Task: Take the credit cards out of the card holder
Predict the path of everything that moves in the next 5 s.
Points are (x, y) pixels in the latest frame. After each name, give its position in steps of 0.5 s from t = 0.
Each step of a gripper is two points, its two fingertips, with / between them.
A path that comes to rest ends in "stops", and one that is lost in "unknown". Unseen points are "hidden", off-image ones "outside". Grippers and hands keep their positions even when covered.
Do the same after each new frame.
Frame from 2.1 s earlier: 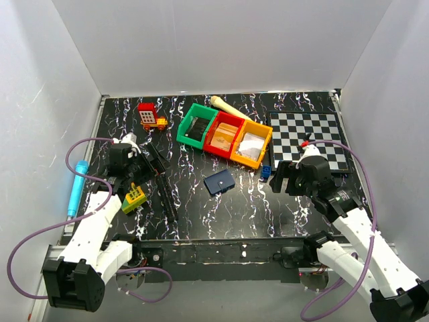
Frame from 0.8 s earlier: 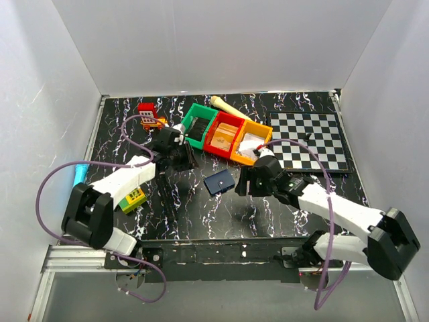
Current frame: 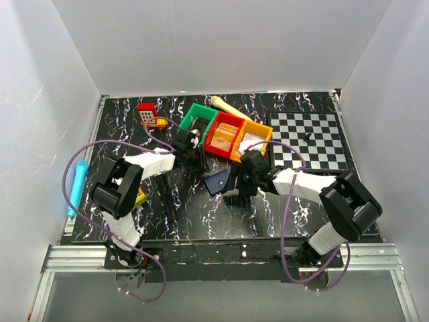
robot's left gripper: (204, 172)/(209, 171) (208, 179)/(213, 178) (208, 193)/(213, 192) (198, 187)/(215, 184) (207, 185)/(217, 183) (210, 189)/(217, 188) (212, 199)/(218, 198) (206, 199)/(216, 198) (211, 194)/(214, 193) stops
robot's right gripper: (225, 188)/(238, 192) (223, 187)/(235, 189) (225, 188)/(237, 187) (230, 191)/(243, 189) (227, 195)/(238, 196) (225, 193)/(234, 194) (228, 196)/(236, 196) (230, 199)/(239, 199) (226, 196)/(234, 197) stops

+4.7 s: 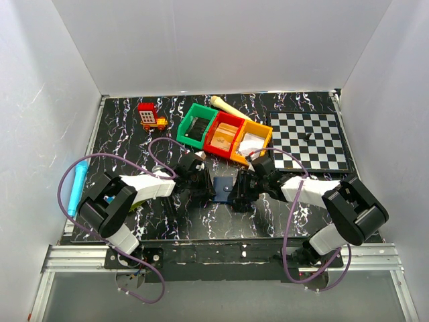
navy blue card holder: (223, 189) (223, 189) (223, 189) (223, 188) (225, 188) (226, 185) (220, 179) (218, 177) (217, 175) (217, 176) (215, 172)
robot's left gripper: (211, 194)/(215, 193) (211, 194)/(215, 193) (211, 194)/(216, 193) (211, 193)/(215, 192) (201, 191)/(208, 189) (199, 182)/(213, 177) (208, 178)/(218, 175) (212, 174)/(218, 173) (210, 171)/(214, 171) stops
robot's right gripper: (228, 197)/(235, 199) (227, 195)/(233, 197) (228, 195)/(232, 196) (230, 196)/(230, 196) (231, 194)/(231, 194) (233, 188)/(233, 188) (227, 183)/(227, 183) (227, 184)/(227, 184) (227, 183)/(227, 183) (227, 183)/(227, 183) (232, 184)/(238, 183)

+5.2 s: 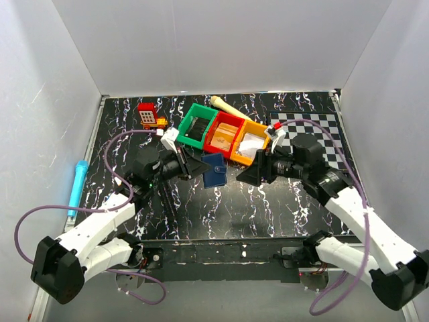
robot's left gripper: (209, 166)/(211, 166) (210, 162)/(213, 162) (214, 165)/(217, 164) (214, 166)/(218, 165) (215, 166)/(218, 165) (215, 167)/(218, 166) (216, 167)/(219, 166) (217, 167)/(220, 166) (217, 167)/(220, 166) (216, 166)/(219, 165) (213, 168)/(216, 167)
robot's right gripper: (236, 177)/(246, 172) (235, 171)/(254, 164) (227, 170)/(245, 163) (223, 170)/(240, 164) (221, 171)/(236, 165) (222, 170)/(235, 166) (224, 170)/(231, 167) (225, 169)/(227, 168) (224, 169)/(224, 169) (226, 168)/(226, 168) (235, 167)/(235, 167)

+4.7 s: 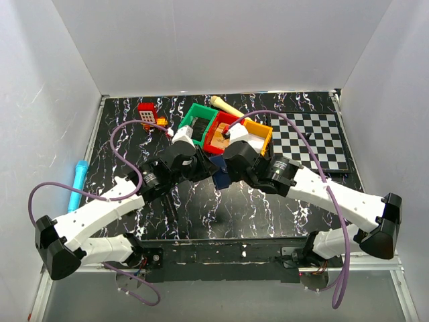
robot's right gripper: (231, 167)/(231, 167) (230, 169)/(237, 166) (219, 174)/(230, 168) (221, 171)/(229, 167) (221, 170)/(226, 168) (222, 170)/(223, 170) (223, 171)/(223, 171) (225, 171)/(225, 171) (231, 170)/(231, 170) (239, 171)/(239, 171) (240, 174)/(250, 170)

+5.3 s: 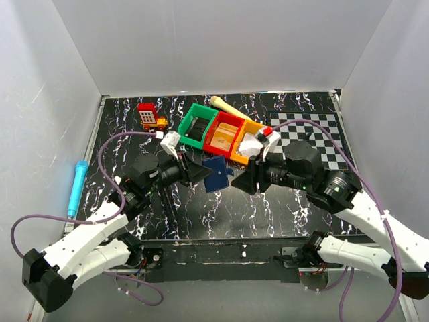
navy blue card holder: (216, 174) (221, 180) (223, 184) (223, 185) (222, 186) (222, 186) (222, 186) (222, 186) (221, 186) (222, 186) (219, 196)
robot's left gripper: (210, 169)/(212, 170) (216, 174)/(218, 175) (218, 178)/(218, 180) (218, 178)/(218, 180) (217, 179)/(217, 181) (217, 179)/(217, 180) (217, 179)/(216, 181) (217, 179)/(217, 181) (218, 179)/(218, 180) (219, 179)/(219, 180) (225, 167)/(224, 171)
robot's right gripper: (231, 182)/(237, 177) (228, 181)/(232, 177) (234, 181)/(237, 178) (235, 180)/(239, 176) (236, 177)/(240, 173) (234, 180)/(237, 176) (236, 177)/(239, 173) (233, 177)/(237, 174) (231, 179)/(234, 176) (228, 178)/(229, 175) (225, 186)/(225, 186)

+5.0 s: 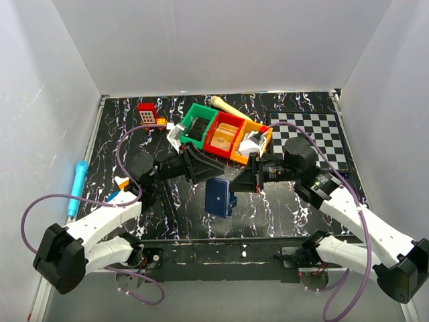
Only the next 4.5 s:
navy blue card holder: (219, 197) (228, 187) (239, 184) (239, 184) (235, 185) (230, 185) (228, 186) (225, 184) (221, 178) (222, 178)
robot's left gripper: (224, 165)/(224, 170) (209, 159)/(219, 162) (227, 170)/(243, 173) (226, 179)/(246, 182) (224, 179)/(239, 180) (219, 175)/(236, 177) (221, 178)/(228, 179) (213, 180)/(215, 180) (211, 171)/(213, 171) (212, 171)/(214, 171)
robot's right gripper: (226, 187)/(226, 187) (234, 178)/(234, 178) (244, 176)/(244, 176) (245, 177)/(245, 177) (243, 177)/(243, 177) (241, 179)/(241, 179) (240, 179)/(240, 179) (235, 179)/(244, 178) (227, 180)/(238, 178) (229, 179)/(233, 179)

